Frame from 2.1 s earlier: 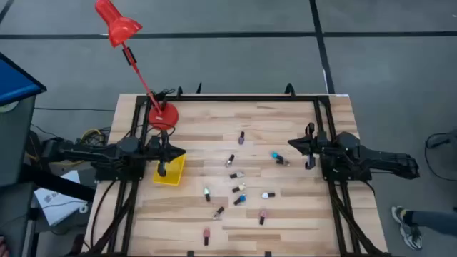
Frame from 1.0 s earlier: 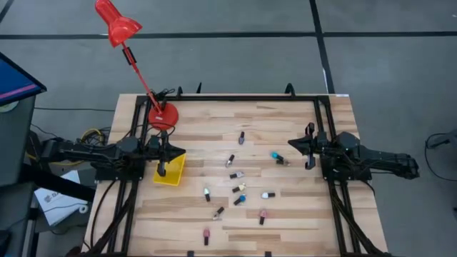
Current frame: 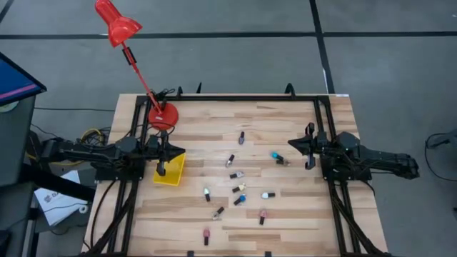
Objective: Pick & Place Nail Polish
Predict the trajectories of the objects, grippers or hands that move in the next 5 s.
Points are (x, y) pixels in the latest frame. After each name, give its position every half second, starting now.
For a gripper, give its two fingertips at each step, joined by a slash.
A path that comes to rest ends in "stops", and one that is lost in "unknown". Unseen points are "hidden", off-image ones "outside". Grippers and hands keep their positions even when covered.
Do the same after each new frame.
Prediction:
robot's left gripper: (185, 150)/(185, 151) (181, 146)/(181, 146) (186, 157)/(186, 158) (207, 179)/(206, 186) (208, 192)/(203, 200) (211, 188)/(206, 196) (212, 193)/(206, 200) (210, 195)/(206, 200) (212, 196)/(210, 198) (217, 176)/(217, 178) (187, 151)/(188, 153)

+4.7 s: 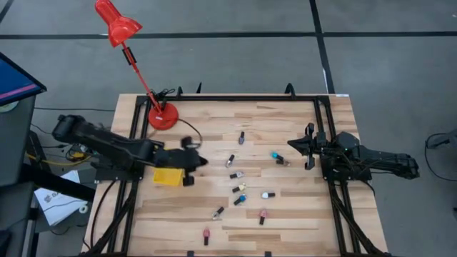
robot's left gripper: (206, 161)/(206, 164) (180, 151)/(181, 152) (178, 155)/(180, 156) (177, 156)/(179, 158) (175, 159)/(177, 160) (169, 158)/(174, 163) (172, 156)/(180, 165) (180, 153)/(187, 164) (180, 146)/(182, 158) (174, 142)/(175, 157) (177, 146)/(178, 161)
robot's right gripper: (287, 142)/(287, 142) (287, 142)/(287, 142) (287, 142)/(287, 142) (288, 142)/(288, 142) (288, 142)/(288, 142) (288, 135)/(289, 134) (291, 129)/(294, 123) (281, 140)/(285, 134) (278, 150)/(282, 142) (286, 165)/(289, 156) (285, 166)/(287, 156)

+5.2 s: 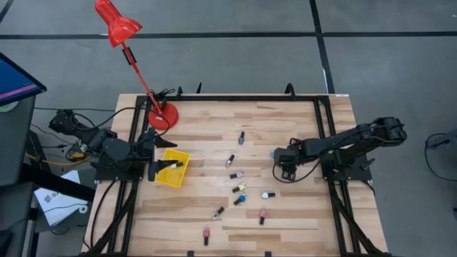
brown nail polish bottle: hidden hidden hidden hidden hidden (250, 166) (237, 153) (205, 158) (181, 167) (176, 164) (177, 158)
robot's left gripper: (177, 146)/(178, 161) (177, 146)/(178, 161) (177, 147)/(177, 162) (177, 147)/(178, 162) (177, 147)/(178, 162) (177, 147)/(178, 162) (177, 147)/(178, 162) (178, 147)/(178, 161) (178, 146)/(178, 161) (176, 141)/(176, 157) (167, 141)/(168, 148)
robot's right gripper: (284, 167)/(286, 158) (283, 167)/(284, 162) (279, 171)/(279, 160) (280, 175)/(280, 165) (278, 172)/(278, 167) (257, 170)/(257, 166) (234, 154)/(234, 149) (204, 158)/(204, 153) (173, 168)/(173, 163) (172, 166)/(171, 160) (180, 165)/(179, 154)

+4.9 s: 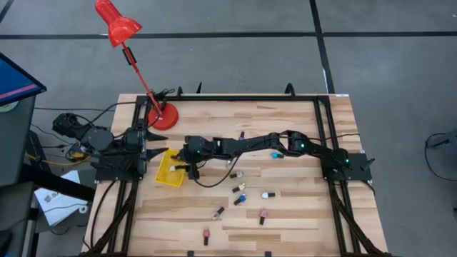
robot's left gripper: (168, 139)/(168, 148) (161, 158)/(161, 158) (167, 163)/(167, 163) (152, 155)/(152, 155) (159, 138)/(159, 139) (138, 132)/(138, 132) (127, 125)/(127, 126) stops
robot's right gripper: (177, 166)/(176, 156) (203, 164)/(199, 154) (234, 162)/(231, 153) (248, 156)/(247, 148) (248, 151)/(248, 144) (250, 151)/(250, 144) (255, 146)/(256, 139) (270, 142)/(273, 132) (277, 152)/(279, 143) (275, 156)/(277, 147) (276, 160)/(279, 151)

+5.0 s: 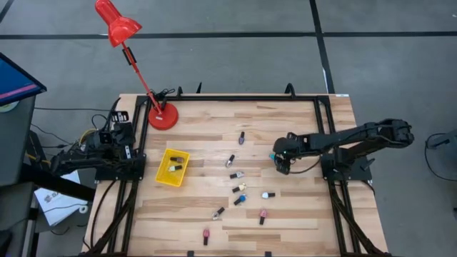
turquoise nail polish bottle: (275, 156) hidden hidden hidden (269, 155) (246, 149) (205, 150) (172, 159) (172, 161) (175, 164) (175, 164)
robot's left gripper: (130, 124)/(130, 124) (133, 124)/(133, 125) (150, 126)/(150, 127) (165, 131)/(165, 132) (115, 122)/(115, 123) stops
robot's right gripper: (276, 160)/(279, 151) (275, 160)/(276, 155) (273, 159)/(275, 155) (269, 159)/(270, 155) (266, 158)/(267, 153) (246, 149)/(247, 145) (200, 154)/(200, 149) (170, 162)/(170, 157) (170, 165)/(170, 157) (177, 154)/(177, 142) (229, 129)/(232, 120)

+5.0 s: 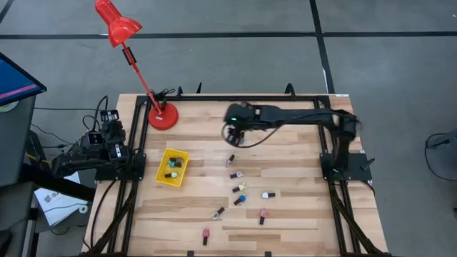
purple nail polish bottle: (241, 138) (241, 138) hidden hidden hidden hidden hidden (209, 140) (194, 142) (184, 146) (177, 150)
robot's right gripper: (229, 129)/(232, 120) (247, 136)/(254, 130) (236, 138)/(245, 132) (237, 139)/(247, 134) (240, 140)/(248, 136) (242, 142)/(245, 140) (239, 142)/(242, 139) (217, 141)/(220, 137) (192, 146)/(194, 142) (183, 144)/(185, 139) (177, 146)/(179, 141)

